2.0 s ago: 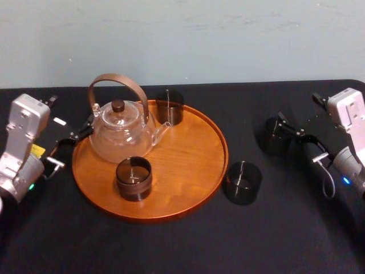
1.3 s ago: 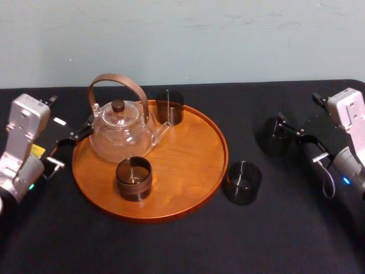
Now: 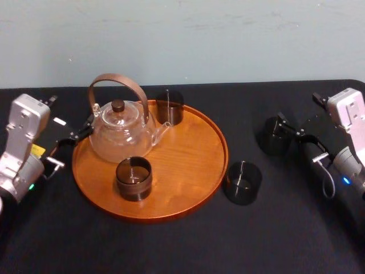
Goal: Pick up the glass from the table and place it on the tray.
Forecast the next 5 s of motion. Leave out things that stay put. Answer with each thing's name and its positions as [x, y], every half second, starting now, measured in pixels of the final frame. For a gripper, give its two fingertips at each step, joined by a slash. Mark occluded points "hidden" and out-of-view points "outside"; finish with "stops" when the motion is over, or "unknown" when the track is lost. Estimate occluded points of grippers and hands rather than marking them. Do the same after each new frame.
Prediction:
robot's right gripper: [281, 111]/[314, 94] [281, 111]/[314, 94] [281, 113]/[314, 96] [279, 124]/[311, 105] [274, 141]/[305, 121] [263, 160]/[293, 138] [254, 170]/[283, 147] [249, 176]/[276, 153] [243, 183]/[270, 159] [242, 186]/[267, 163] [238, 187]/[263, 164]

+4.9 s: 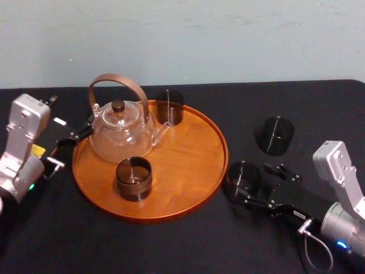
robot's right gripper: [239, 187]/[264, 164] [236, 186]/[260, 164] [233, 185]/[258, 164] [229, 186]/[252, 164] stops

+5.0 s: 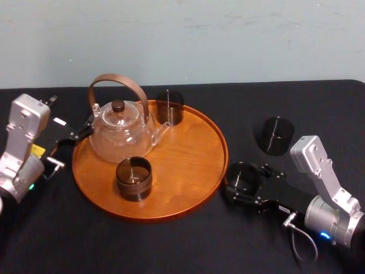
dark tinted glass: [241, 183] [242, 179] [231, 170] [208, 163] [192, 163] [187, 164] [188, 164] [188, 166] [188, 166] [186, 171] [186, 171]
robot's right gripper: [228, 185]/[250, 165] [230, 182]/[252, 161] [222, 175]/[244, 152] [192, 167]/[213, 142] [174, 168]/[195, 144] [172, 168]/[192, 145] [174, 167]/[194, 144] [174, 169]/[194, 148] [174, 169]/[194, 147] [174, 171]/[195, 147] [179, 175]/[200, 151]

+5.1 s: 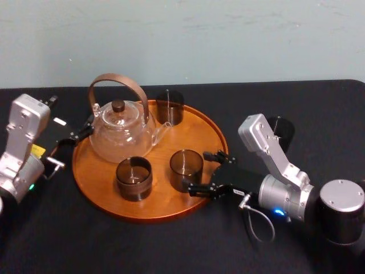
dark tinted glass: [277, 136] [277, 136] [277, 136] [277, 136] [277, 136] [276, 136] [269, 135] [267, 135] [265, 134] stops
robot's right gripper: [181, 177]/[203, 153] [200, 184]/[221, 159] [234, 171]/[257, 149] [264, 151]/[289, 135] [282, 137]/[309, 126] [274, 139]/[300, 127] [261, 141]/[286, 128] [258, 139]/[284, 126] [253, 134]/[278, 122] stops

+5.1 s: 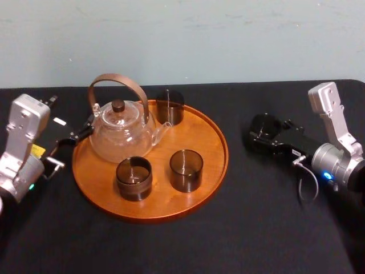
dark tinted glass: [265, 132] [253, 123] [226, 122] [211, 122] [203, 123] [199, 124] [201, 125] [201, 126] [200, 129] [200, 133] [200, 134]
robot's right gripper: [252, 131]/[275, 120] [240, 123]/[262, 109] [213, 124]/[234, 107] [197, 124]/[217, 107] [189, 125]/[208, 107] [187, 127]/[206, 109] [188, 126]/[208, 109] [188, 127]/[209, 108] [188, 128]/[209, 108] [199, 128]/[221, 109] [228, 124]/[253, 105]

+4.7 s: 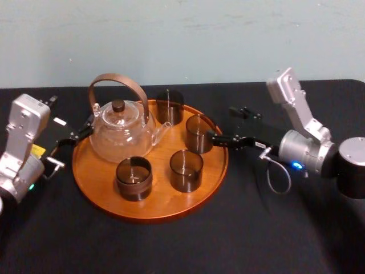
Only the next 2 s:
robot's right gripper: [207, 128]/[230, 108] [246, 120]/[272, 101] [278, 105]/[308, 90] [285, 104]/[315, 91] [285, 104]/[315, 90]

